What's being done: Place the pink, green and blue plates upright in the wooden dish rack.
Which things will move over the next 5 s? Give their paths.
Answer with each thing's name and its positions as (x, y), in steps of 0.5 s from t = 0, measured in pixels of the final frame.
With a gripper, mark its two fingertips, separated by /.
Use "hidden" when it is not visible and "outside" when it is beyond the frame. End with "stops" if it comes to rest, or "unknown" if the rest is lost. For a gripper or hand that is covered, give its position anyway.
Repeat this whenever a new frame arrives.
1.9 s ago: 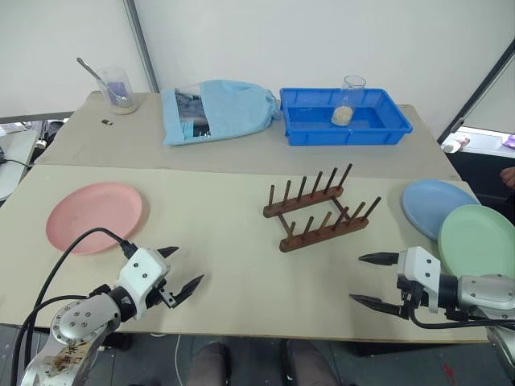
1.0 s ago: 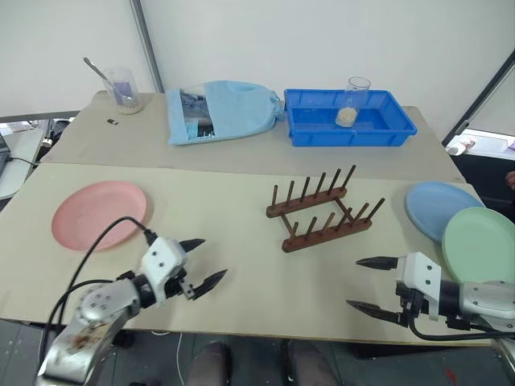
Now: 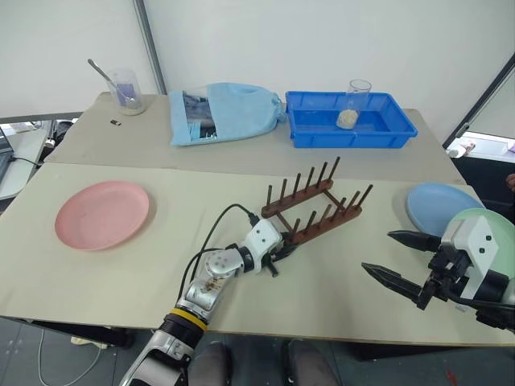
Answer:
wooden dish rack: (315, 207) (308, 223) (329, 226) (327, 224) (329, 224) (331, 221) (332, 209) (332, 204) stops
left gripper: (291, 235)/(299, 244) (272, 241)/(279, 254) (286, 240)/(291, 254) (274, 233)/(278, 257) (274, 246)/(277, 262) (288, 251)/(291, 252) (289, 227)/(291, 230) (279, 222)/(284, 228) (202, 216)/(224, 226) (70, 235)/(108, 223) (77, 234)/(98, 231)
right gripper: (387, 233)/(361, 263) (385, 241)/(360, 272) (385, 265)/(361, 298) (385, 265)/(361, 297) (376, 267)/(360, 287) (357, 264)/(356, 266) (355, 239)/(353, 242) (352, 233)/(350, 238) (327, 228)/(319, 250) (287, 199)/(282, 238) (273, 189)/(270, 230)

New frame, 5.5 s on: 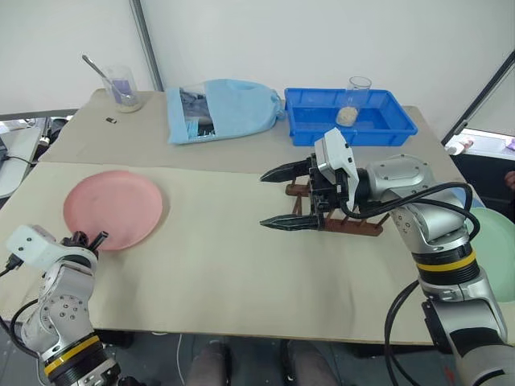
pink plate: (113, 210) (180, 142) (211, 133) (212, 136) (257, 67) (334, 94) (404, 142) (407, 159) (401, 169) (399, 179) (398, 181)
left gripper: (83, 232)/(87, 238) (139, 154)/(144, 161) (170, 142)/(173, 149) (176, 145)/(181, 151) (179, 155)/(204, 170) (222, 168)/(242, 199) (266, 180)/(276, 224) (270, 181)/(280, 226) (274, 181)/(283, 228) (279, 188)/(286, 235) (290, 204)/(293, 253)
right gripper: (259, 179)/(259, 223) (244, 166)/(237, 211) (223, 161)/(229, 175) (224, 168)/(227, 172) (264, 109)/(256, 114) (339, 119)/(332, 123) (407, 147)/(404, 149) (411, 160)/(407, 162) (412, 155)/(406, 158) (447, 140)/(444, 151) (464, 183)/(456, 190)

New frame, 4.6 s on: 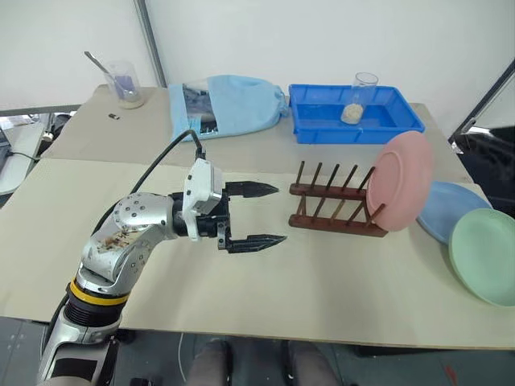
green plate: (486, 253) (487, 249) (487, 245) (479, 206) (430, 24) (390, 95) (356, 153) (351, 172) (360, 177) (352, 174) (350, 174)
blue plate: (448, 213) (451, 211) (455, 208) (460, 205) (449, 210) stops
left gripper: (280, 190)/(287, 237) (292, 206)/(294, 256) (303, 216)/(302, 268) (304, 218)/(302, 270) (274, 199)/(282, 245) (267, 199)/(275, 244) (262, 199)/(270, 242) (265, 193)/(274, 238) (272, 198)/(278, 244) (305, 226)/(302, 279) (324, 233)/(318, 289)
right gripper: (455, 137)/(453, 150) (463, 189)/(455, 196) (458, 220)/(453, 226) (451, 209)/(444, 214) (426, 67)/(406, 69) (393, 111)/(381, 113) (363, 147)/(359, 150) (361, 142)/(355, 144) (435, 110)/(402, 124) (473, 193)/(441, 218) (439, 218)/(425, 233)

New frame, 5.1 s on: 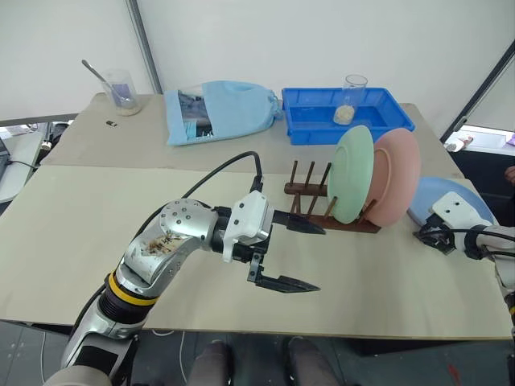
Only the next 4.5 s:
blue plate: (449, 210) (456, 128) (462, 25) (334, 50) (319, 121) (315, 144) (311, 151) (311, 175) (311, 172) (310, 170)
left gripper: (327, 233)/(321, 289) (300, 216)/(302, 266) (267, 194)/(278, 237) (244, 189)/(259, 226) (241, 190)/(255, 227) (244, 189)/(258, 227) (245, 190)/(259, 228) (246, 190)/(260, 227) (235, 198)/(249, 234) (200, 216)/(213, 251)
right gripper: (428, 220)/(419, 232) (438, 138)/(426, 144) (452, 33)/(437, 37) (337, 38)/(329, 41) (323, 113)/(318, 115) (319, 133)/(313, 135) (313, 138)/(307, 140) (323, 133)/(310, 135) (363, 132)/(334, 142) (414, 191)/(390, 228)

